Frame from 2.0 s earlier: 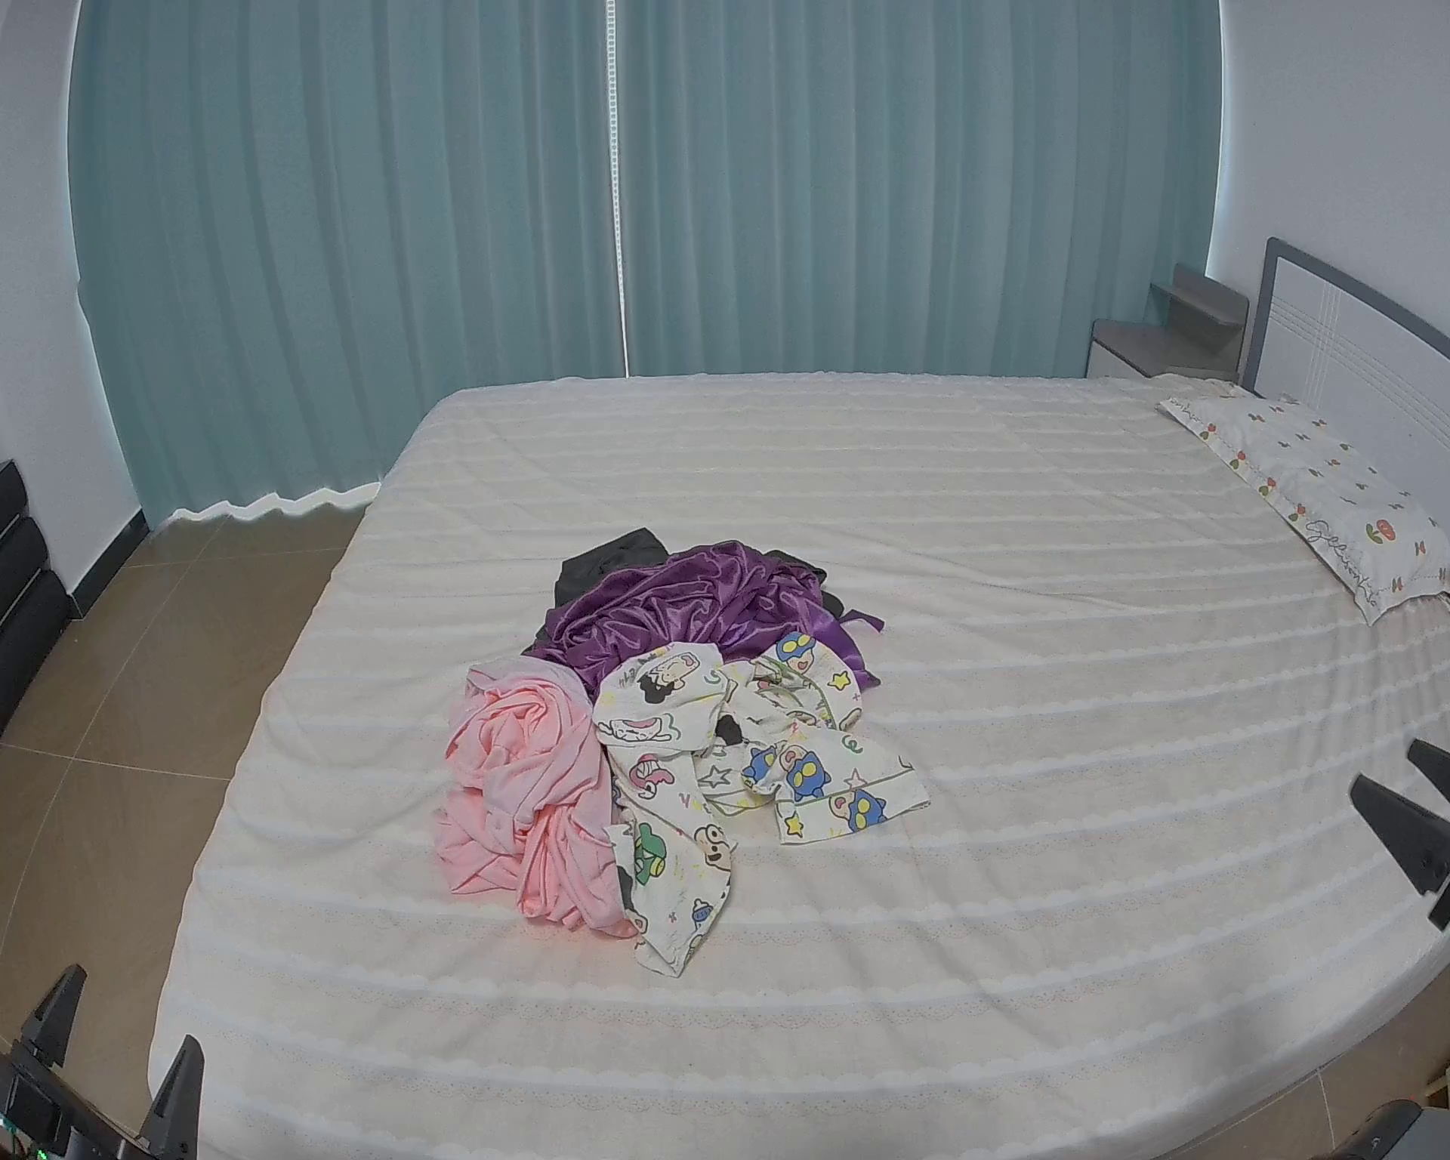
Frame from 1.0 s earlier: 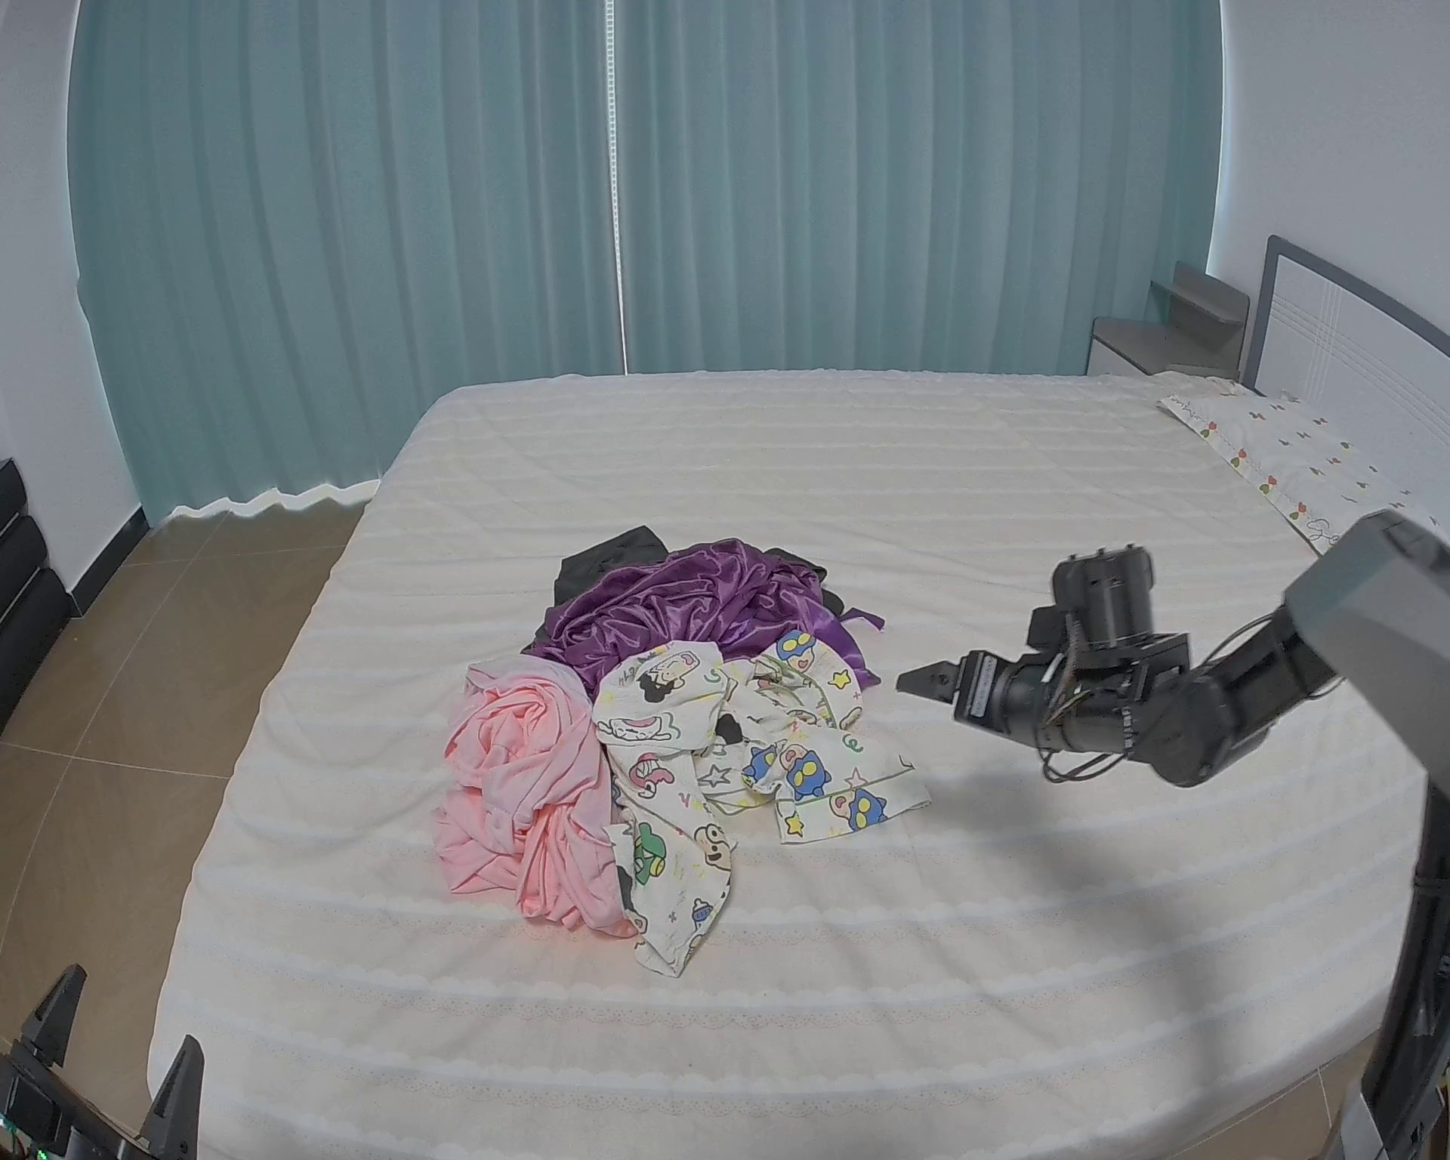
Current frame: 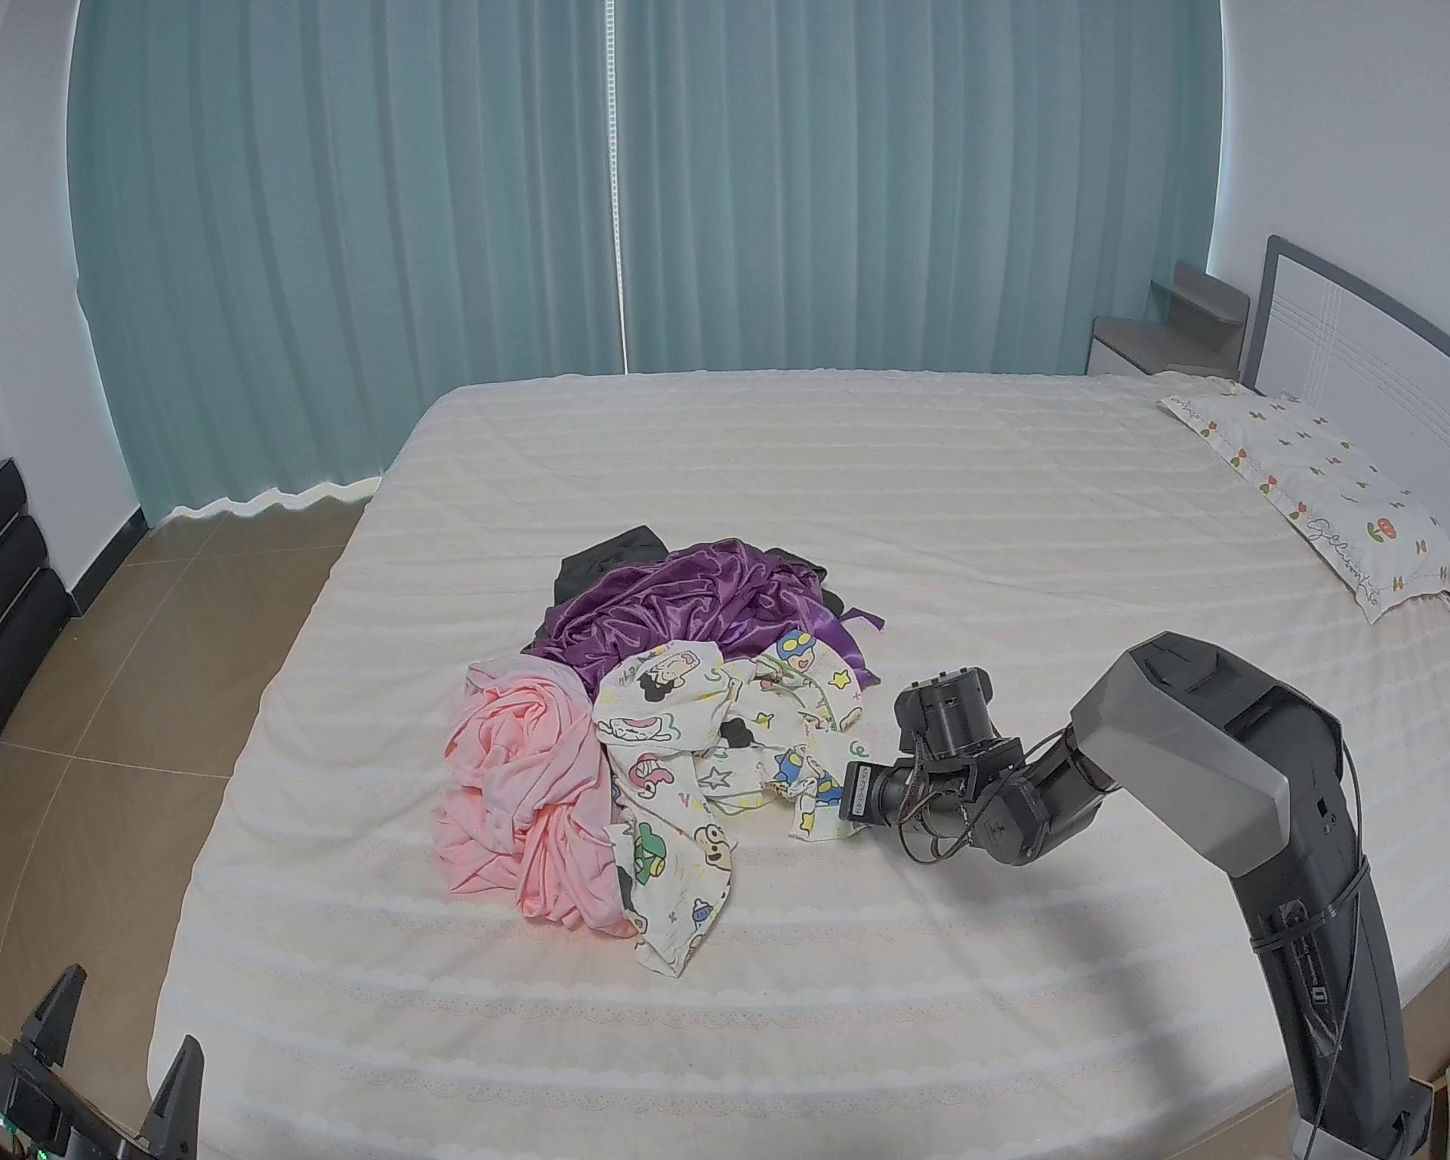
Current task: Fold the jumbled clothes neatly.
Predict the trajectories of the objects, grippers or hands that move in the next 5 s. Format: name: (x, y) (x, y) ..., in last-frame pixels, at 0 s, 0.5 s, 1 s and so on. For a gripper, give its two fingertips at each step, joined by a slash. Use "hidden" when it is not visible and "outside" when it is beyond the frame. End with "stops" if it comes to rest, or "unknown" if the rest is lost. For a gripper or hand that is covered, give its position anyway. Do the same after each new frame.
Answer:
white cartoon-print pajama shirt: (729, 773) (739, 782) (756, 793) (802, 796) (874, 786) (894, 744) (902, 713) (890, 700) (891, 698) (898, 705) (901, 742)
robot's left gripper: (84, 971)/(191, 1038) (83, 971)/(191, 1038) (83, 970)/(191, 1038) (70, 957)/(177, 1028) (105, 842)/(195, 961) (371, 781)/(472, 886) (614, 841)/(716, 920) (726, 889)/(824, 950) (673, 861)/(776, 910) (720, 865)/(738, 872) (626, 851)/(631, 853)
robot's right gripper: (851, 792)/(857, 793) (888, 822)/(893, 823) (926, 874)/(931, 874) (1003, 794)/(1008, 794) (1054, 563)/(1057, 565) (1016, 428)/(1020, 432) (967, 388)/(972, 393) (941, 382)/(947, 386) (945, 384)/(950, 389) (954, 399)/(959, 403) (1017, 445)/(1022, 448)

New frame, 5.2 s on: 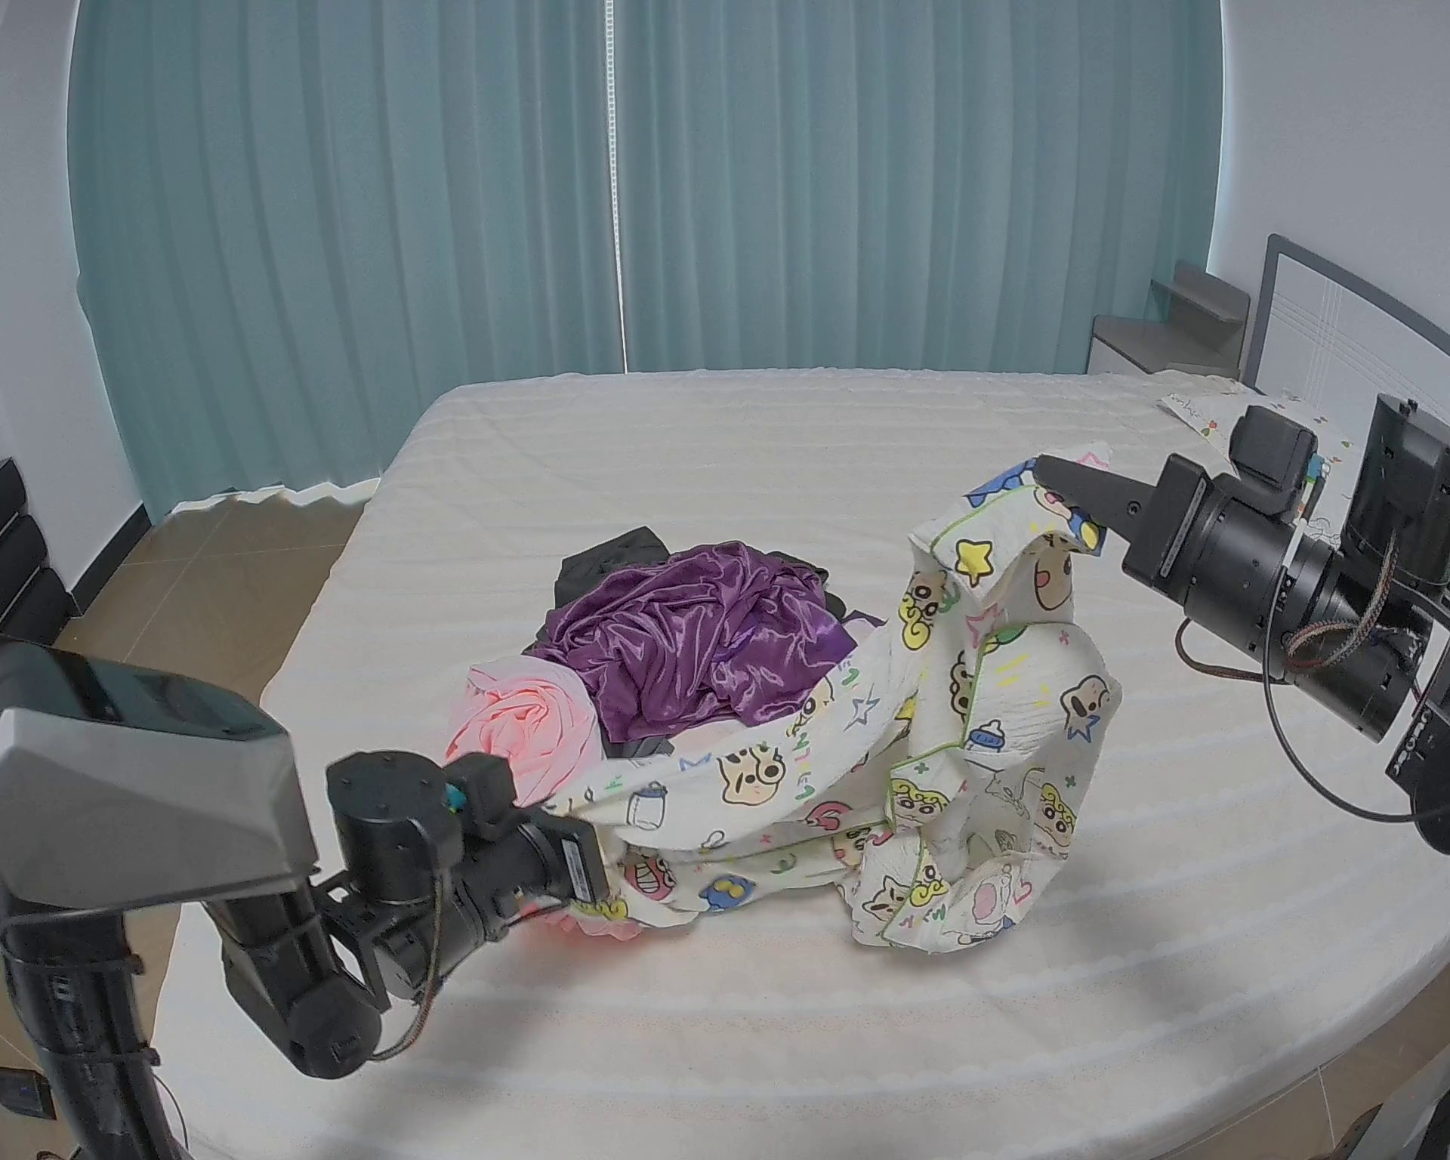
white cartoon-print pajama shirt: (902, 759) (852, 637) (861, 607) (881, 672) (897, 657) (886, 682) (874, 707) (893, 700) (901, 716) (908, 738) (928, 748)
robot's left gripper: (584, 766)/(589, 767) (507, 516)/(513, 515) (494, 557)/(499, 555) (515, 630)/(520, 628) (509, 622)/(515, 619) (530, 620)/(535, 618) (545, 615)/(551, 612) (577, 599)/(583, 596) (613, 590)/(619, 587) (649, 640)/(655, 637) (625, 666)/(632, 664)
robot's right gripper: (1058, 467)/(1063, 471) (1157, 310)/(1161, 315) (1160, 352)/(1164, 358) (1159, 384)/(1163, 391) (1208, 337)/(1211, 344) (1197, 372)/(1200, 379) (1187, 389)/(1190, 395) (1210, 375)/(1213, 381) (1202, 388)/(1205, 394) (1205, 418)/(1209, 424) (1245, 431)/(1247, 437)

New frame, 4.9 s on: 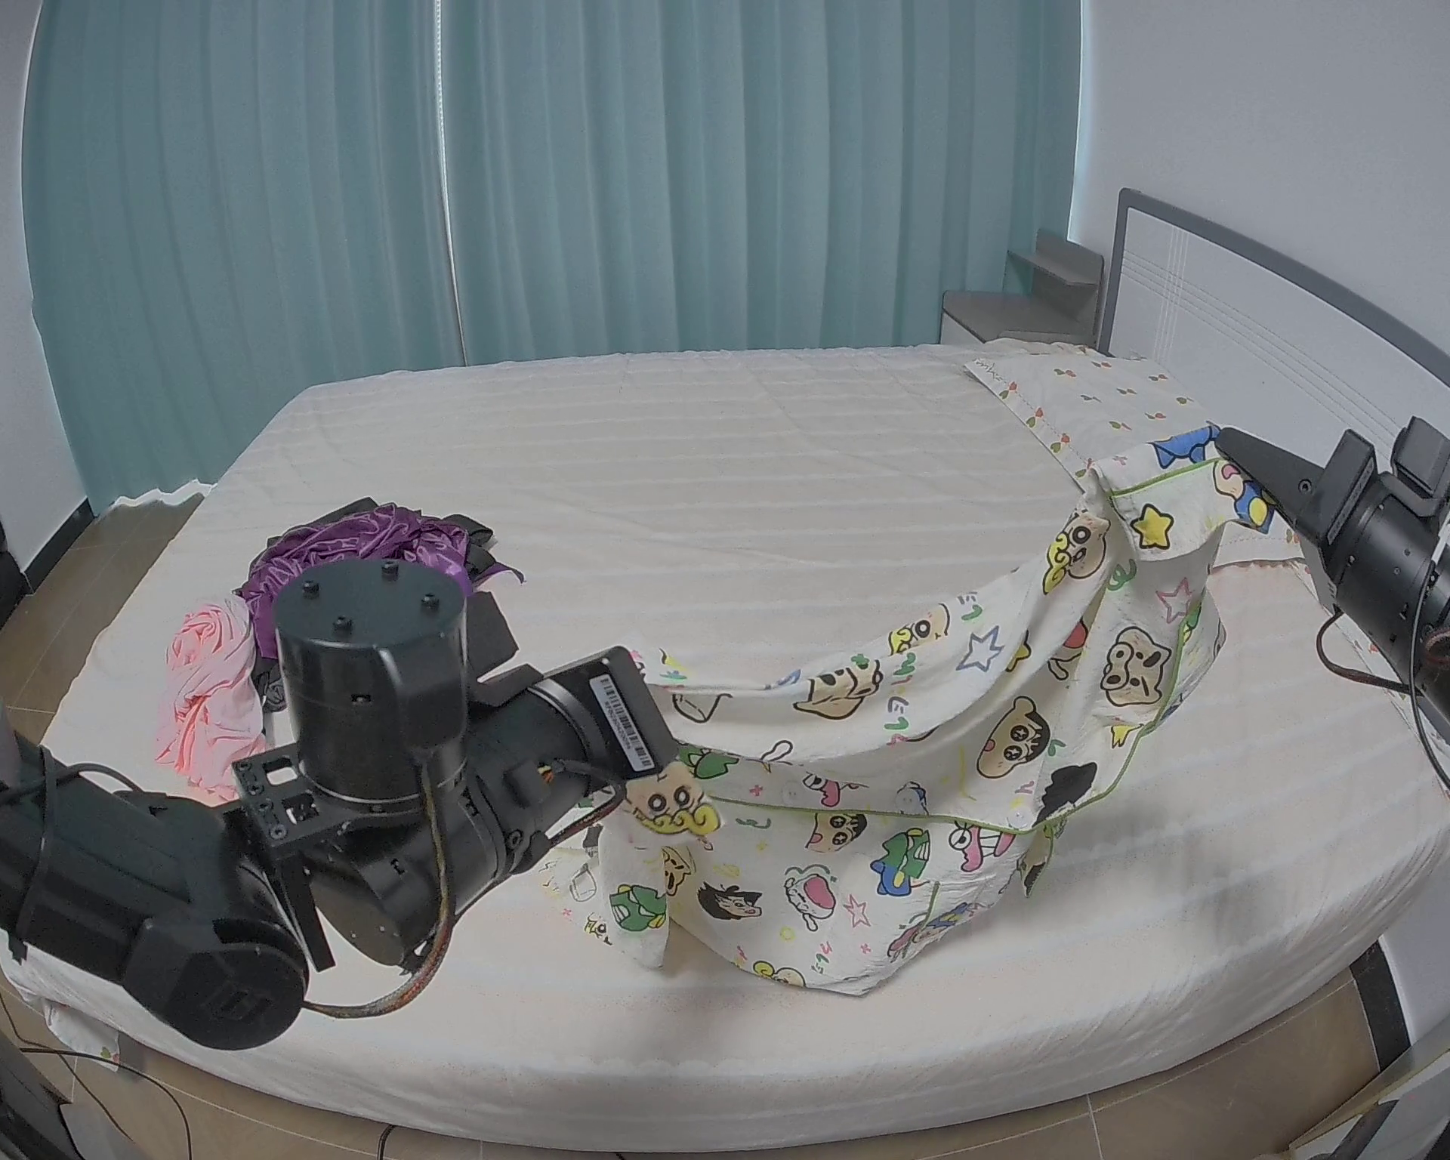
white cartoon-print pajama shirt: (924, 754) (940, 720) (937, 810) (923, 840) (902, 816) (880, 835) (862, 856) (850, 872) stops
robot's left gripper: (639, 668)/(646, 666) (528, 618)/(535, 616) (428, 749)/(434, 750) (547, 732)/(554, 731) (633, 642)/(638, 640) (646, 694)/(650, 692) (584, 662)/(674, 627) (523, 647)/(607, 610) (517, 642)/(598, 587) (513, 728)/(593, 665) (514, 797)/(595, 730)
robot's right gripper: (1230, 437)/(1233, 443) (1366, 387)/(1365, 393) (1426, 429)/(1422, 433) (1272, 502)/(1274, 506) (1188, 496)/(1191, 499) (1100, 550)/(1104, 553) (1052, 526)/(1102, 576) (1091, 617)/(1137, 674) (1093, 744)/(1146, 785) (1088, 801)/(1118, 817) (1100, 841)/(1103, 842)

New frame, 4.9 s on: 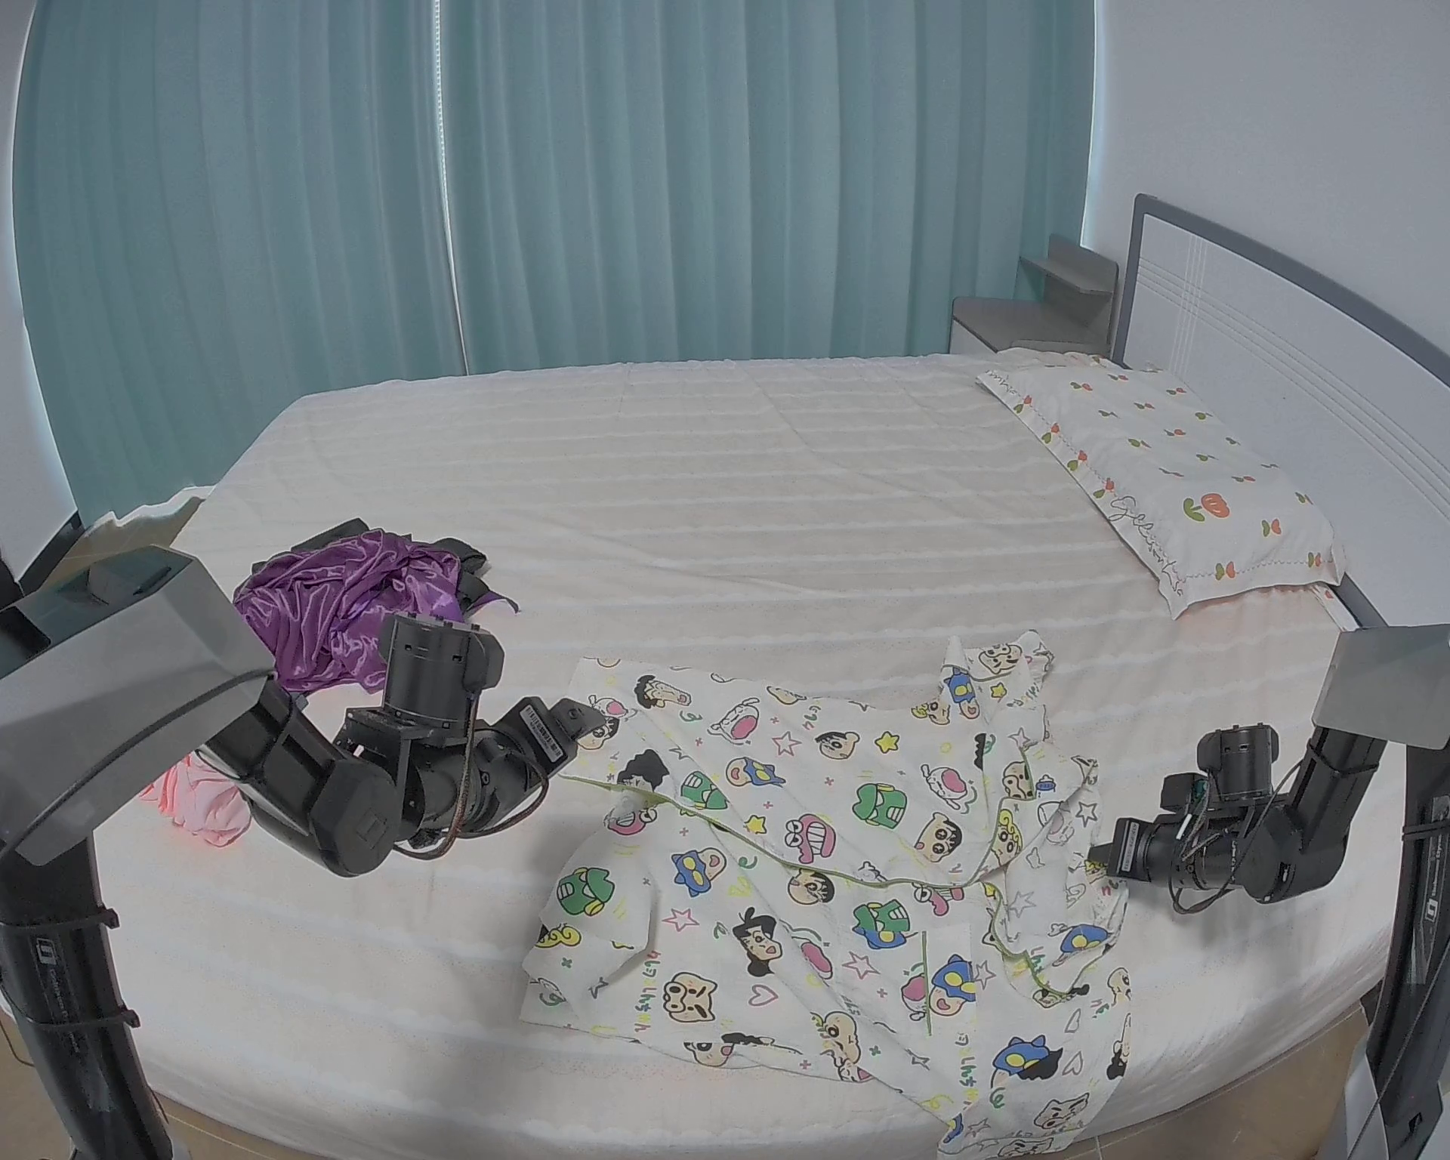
white cartoon-print pajama shirt: (850, 872) (868, 870) (886, 861) (890, 856) (890, 856) (890, 856) (890, 856) (888, 856) stops
robot's left gripper: (515, 793)/(595, 726) (511, 822)/(594, 757) (508, 869)/(592, 809) (549, 906)/(641, 857) (562, 885)/(652, 845) (560, 914)/(652, 879) (585, 865)/(626, 848) (588, 796)/(592, 794) (595, 740)/(599, 738) (577, 732)/(625, 715) (528, 797)/(616, 765)
robot's right gripper: (1093, 849)/(1096, 850) (1171, 786)/(1173, 787) (1218, 749)/(1220, 751) (1199, 739)/(1245, 763) (1200, 731)/(1251, 774) (1201, 741)/(1247, 788) (1194, 747)/(1240, 794) (1191, 747)/(1237, 793) (1184, 753)/(1231, 797) stops

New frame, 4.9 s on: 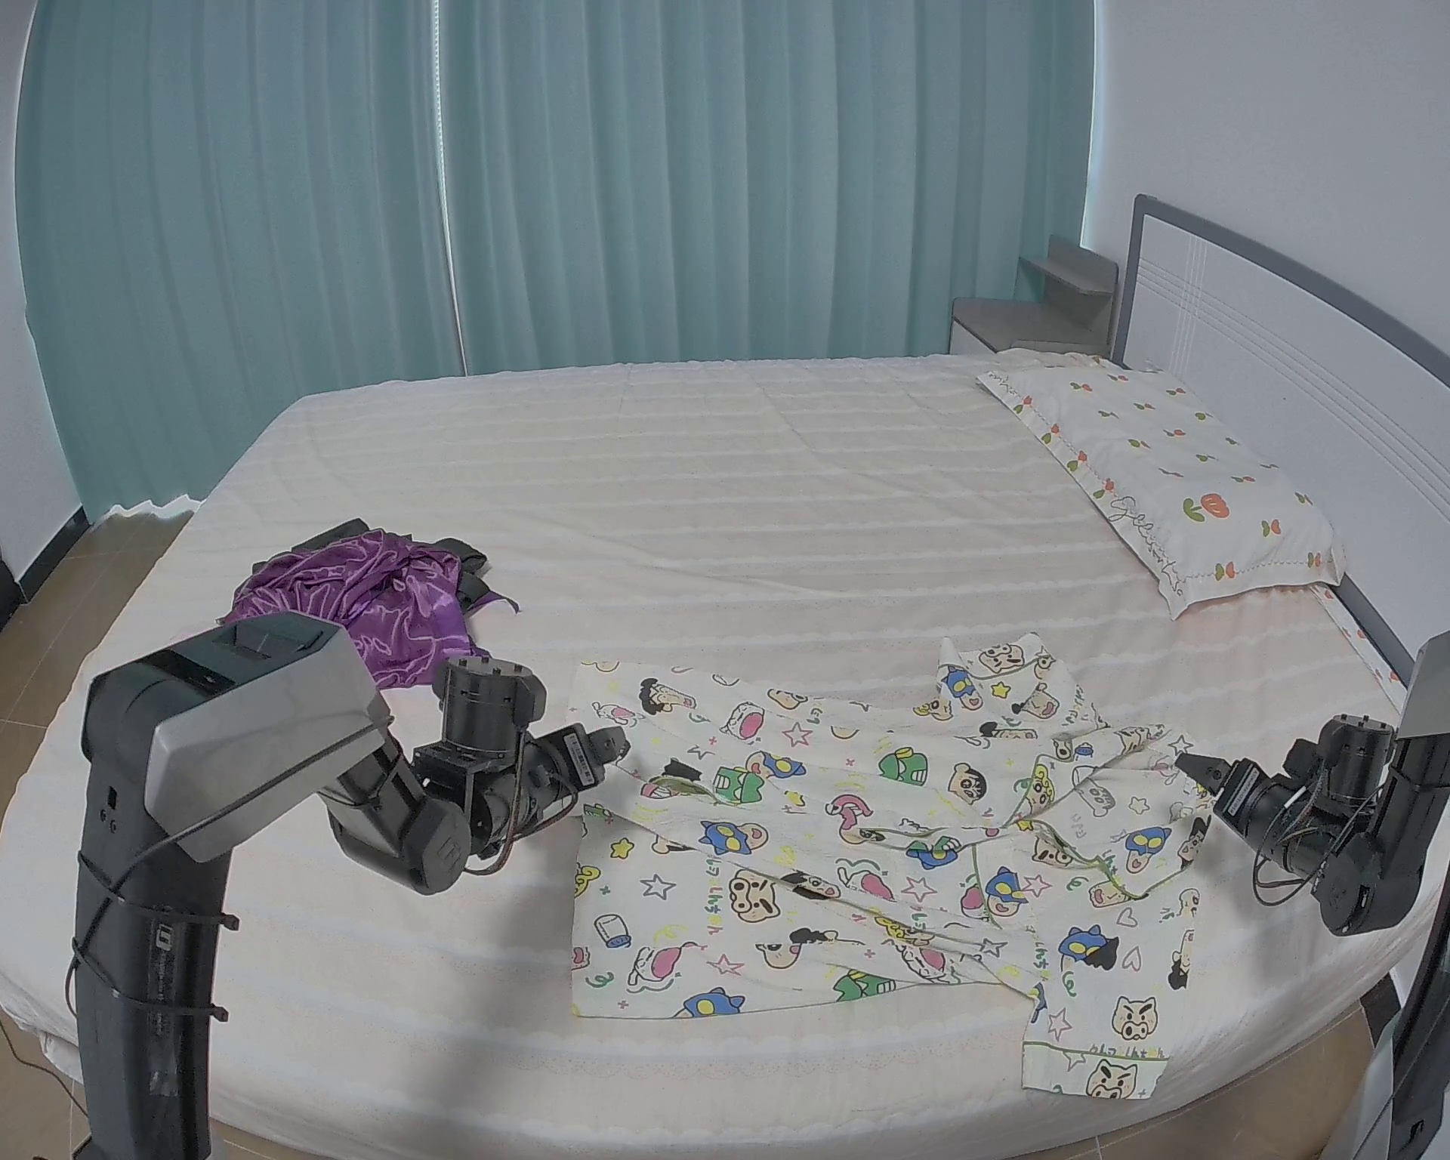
robot's left gripper: (529, 777)/(616, 746) (561, 890)/(650, 874) (575, 948)/(668, 955) (570, 959)/(663, 966) (573, 959)/(666, 968) (583, 945)/(662, 951) (602, 945)/(606, 945) (591, 936)/(595, 937) stops
robot's right gripper: (1182, 761)/(1229, 805) (1179, 770)/(1225, 814) (1178, 770)/(1225, 814) (1177, 774)/(1224, 818) (1176, 776)/(1223, 819) (1176, 777)/(1223, 821) (1173, 781)/(1221, 824) (1163, 854)/(1216, 884) (1126, 982)/(1190, 979) (1106, 1057)/(1174, 1036) (1106, 1075)/(1184, 1038)

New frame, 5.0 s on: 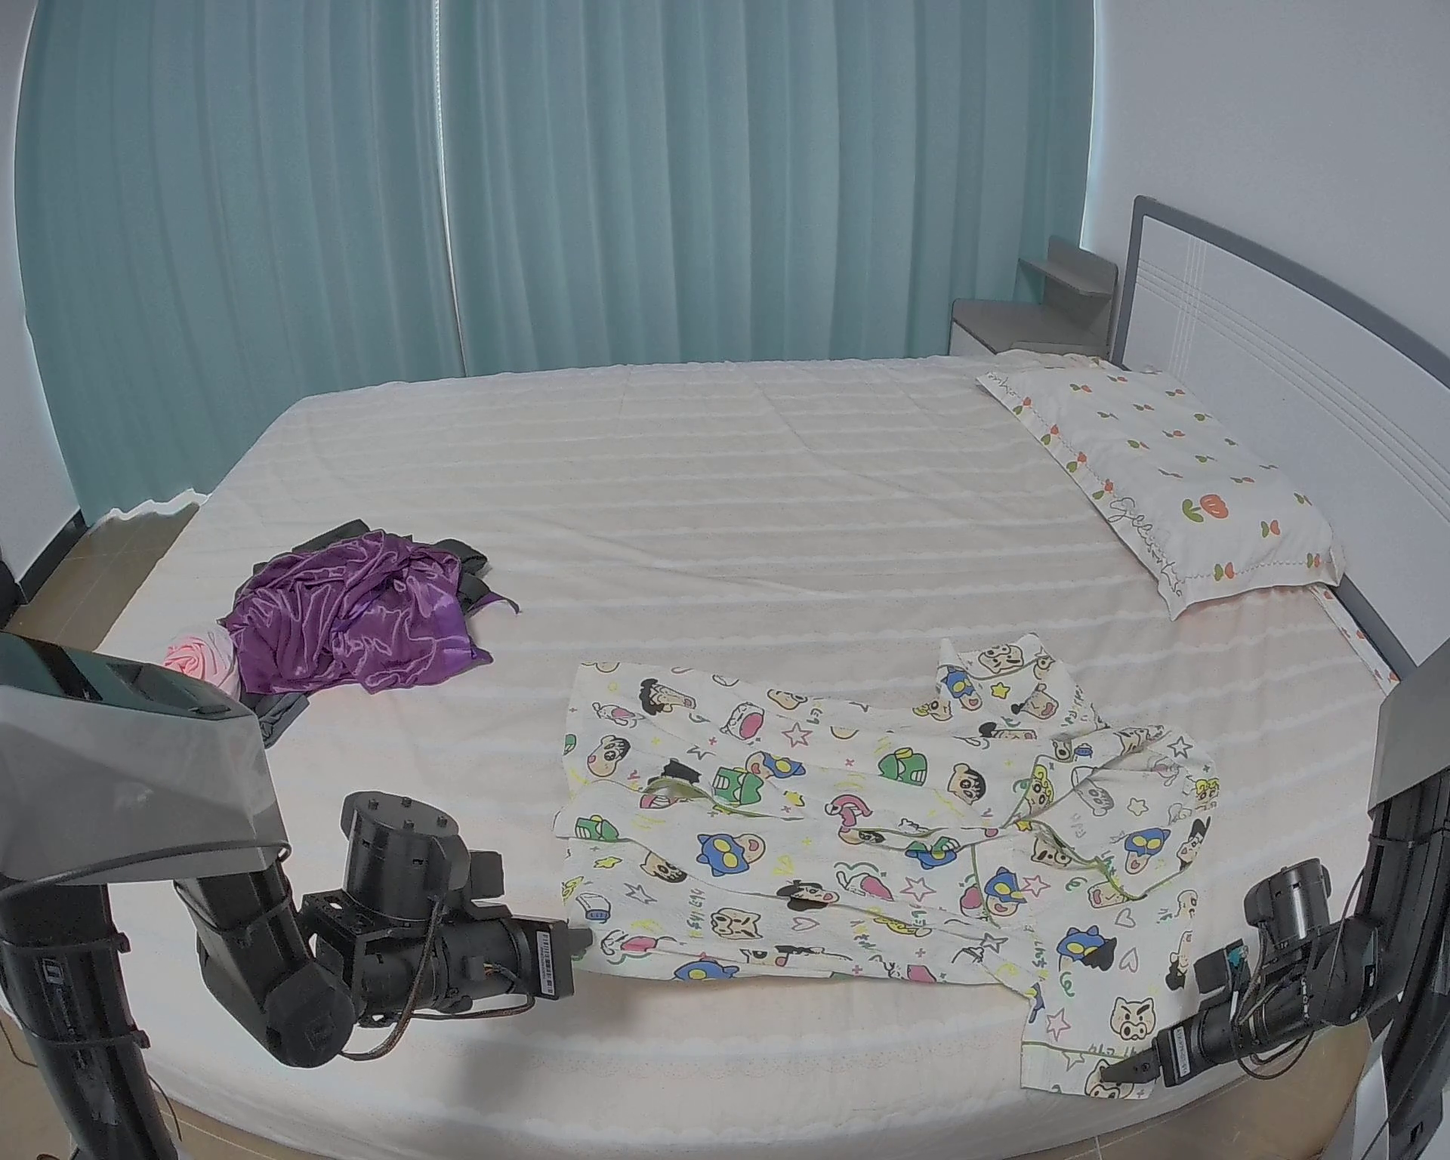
white cartoon-print pajama shirt: (888, 838) (888, 838) (888, 841) (881, 865) (872, 888) (865, 902) (862, 903) (861, 902) (853, 903) (809, 909) (766, 920)
robot's left gripper: (582, 935)/(586, 935) (583, 935)/(587, 935) (574, 959)/(578, 960) (547, 1028)/(551, 1029) (537, 1099)/(541, 1100) (531, 1129)/(535, 1131) (523, 1128)/(538, 1135) (462, 1067)/(560, 1095) (463, 985)/(540, 962) (474, 991)/(553, 971) (476, 996)/(555, 976)
robot's right gripper: (1106, 1075)/(1184, 1038) (1130, 1065)/(1154, 1053) (1170, 1060)/(1174, 1059) (1197, 1074)/(1200, 1072) (1202, 1080)/(1205, 1078) (1201, 1093)/(1205, 1091) (1192, 1118)/(1215, 1105) (1178, 1093)/(1257, 1050) (1180, 935)/(1252, 919) (1180, 904)/(1249, 891) (1174, 899)/(1242, 887)

